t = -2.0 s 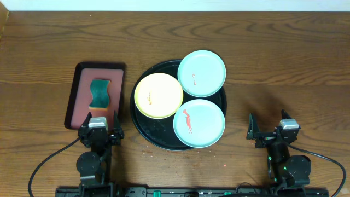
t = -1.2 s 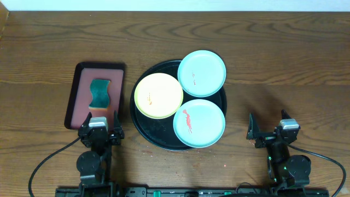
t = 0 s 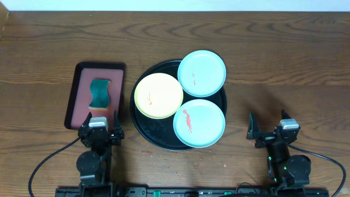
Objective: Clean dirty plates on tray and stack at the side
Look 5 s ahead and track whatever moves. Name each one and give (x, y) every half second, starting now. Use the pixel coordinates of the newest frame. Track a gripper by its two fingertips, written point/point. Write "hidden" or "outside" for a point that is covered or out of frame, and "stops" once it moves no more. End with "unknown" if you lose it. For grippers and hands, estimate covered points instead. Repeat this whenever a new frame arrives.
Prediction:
robot's left gripper: (93, 113)/(116, 112) (93, 113)/(116, 112) (93, 113)/(116, 112) (93, 113)/(116, 112) (86, 105)/(110, 104) (79, 86)/(105, 84) (86, 82)/(110, 81) (89, 83)/(112, 80) (72, 88)/(94, 80) (70, 88)/(92, 81) (69, 89)/(91, 81)
robot's right gripper: (252, 114)/(281, 111) (252, 114)/(281, 111) (252, 113)/(281, 111) (253, 111)/(283, 108) (258, 106)/(290, 103) (256, 81)/(289, 77) (242, 68)/(271, 65) (212, 67)/(229, 67) (184, 88)/(195, 89) (180, 91)/(187, 91) (180, 95)/(184, 95)

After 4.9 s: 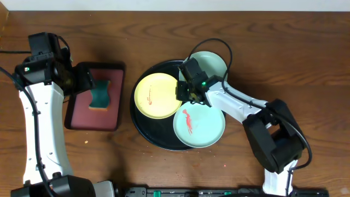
green and yellow sponge: (100, 94) (100, 94) (100, 94) (100, 94) (100, 94) (100, 94) (96, 89) (92, 84) (90, 80) (91, 80) (97, 81)
robot's left gripper: (69, 89)/(91, 81) (70, 88)/(92, 81) (86, 94)/(104, 91) (96, 96)/(106, 95) (101, 95)/(102, 95) (94, 95)/(108, 93) (99, 95)/(104, 95) (99, 92)/(100, 92) (91, 79)/(92, 79) (91, 80)/(92, 79) (94, 80)/(96, 80)

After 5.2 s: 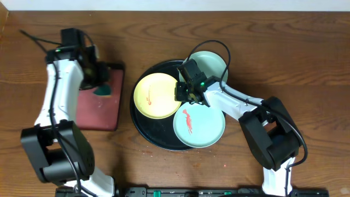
green and yellow sponge: (102, 82) (121, 85) (141, 89) (155, 93) (147, 96) (155, 94) (148, 95) (149, 99) (146, 91) (127, 83) (112, 82)
yellow plate: (158, 96) (158, 96) (158, 96) (157, 96) (157, 98) (157, 99) (156, 98) (156, 99) (156, 98) (157, 94) (158, 86)
robot's left gripper: (104, 81)/(106, 80) (144, 88)/(145, 88) (151, 95)/(153, 95) (154, 92)/(155, 92) (145, 98)/(147, 98) (160, 97)/(161, 97) (148, 94)/(149, 94) (151, 104)/(152, 104) (151, 95)/(152, 95) (113, 71)/(115, 71) (88, 77)/(90, 76)
robot's right gripper: (180, 94)/(180, 94) (180, 94)/(180, 94) (180, 94)/(180, 94) (180, 94)/(180, 94) (180, 95)/(180, 95) (179, 95)/(179, 95) (179, 95)/(179, 95) (179, 95)/(179, 95) (179, 95)/(179, 95) (180, 96)/(180, 96) (178, 78)/(178, 78)

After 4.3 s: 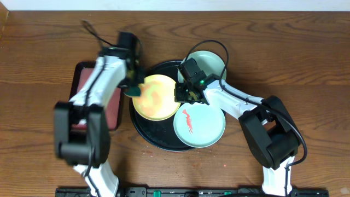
green and yellow sponge: (133, 83) (118, 82) (102, 82) (93, 82) stops
yellow plate: (156, 97) (157, 89) (158, 81) (163, 75) (167, 71) (159, 89) (180, 76) (249, 61) (260, 80) (257, 88) (254, 96)
robot's left gripper: (133, 82)/(135, 82) (92, 73)/(94, 73) (90, 80)/(91, 80) stops
robot's right gripper: (180, 96)/(180, 96) (177, 84)/(177, 84) (180, 72)/(180, 72) (175, 67)/(175, 67) (177, 63)/(177, 63) (171, 78)/(171, 78) (197, 62)/(197, 62) (285, 60)/(285, 60) (284, 88)/(284, 88) (278, 98)/(283, 99) (269, 91)/(276, 93)

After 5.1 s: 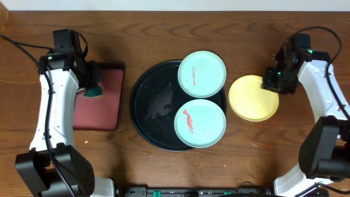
green and yellow sponge: (93, 82) (93, 82) (93, 82) (93, 83) (93, 83) (93, 83) (110, 88) (131, 93) (146, 99) (149, 101) (154, 107)
light blue plate: (200, 123) (199, 123) (198, 124) (188, 120) (168, 113) (162, 110) stops
robot's left gripper: (90, 81)/(92, 80) (90, 81)/(92, 80) (90, 81)/(92, 81) (90, 81)/(92, 81) (90, 81)/(92, 81) (90, 82)/(92, 81) (95, 82)/(97, 82) (131, 89)/(133, 89) (148, 102)/(149, 102) (147, 103)/(148, 102) (156, 107)/(157, 107)
robot's right gripper: (262, 86)/(269, 89) (223, 102)/(229, 103) (222, 121)/(227, 121) (211, 120)/(211, 120) (189, 105)/(189, 105) (184, 106)/(185, 106) (183, 106)/(183, 106) stops

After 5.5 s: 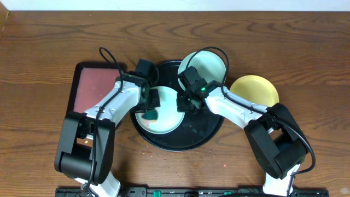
green and yellow sponge: (151, 107) (153, 108) (155, 110) (156, 112) (149, 102) (151, 112) (156, 102) (143, 95) (126, 87) (119, 85) (118, 85)
light blue plate: (160, 110) (159, 110) (159, 110) (159, 109) (159, 109) (159, 109) (159, 109) (159, 109) (162, 108) (169, 92) (170, 79)
robot's left gripper: (151, 107)/(152, 106) (161, 110)/(162, 110) (148, 106)/(150, 106) (160, 113)/(162, 113) (149, 101)/(151, 102) (154, 113)/(155, 113) (160, 102)/(161, 102) (141, 100)/(142, 100) (127, 85)/(129, 85) (116, 84)/(117, 84) (116, 84)/(117, 84)
robot's right gripper: (183, 106)/(183, 106) (183, 106)/(183, 106) (183, 106)/(183, 106) (183, 106)/(183, 106) (183, 106)/(183, 106) (182, 106)/(182, 106) (183, 107)/(183, 107) (183, 107)/(183, 107) (184, 104)/(184, 104) (190, 82)/(190, 82) (190, 76)/(190, 76)

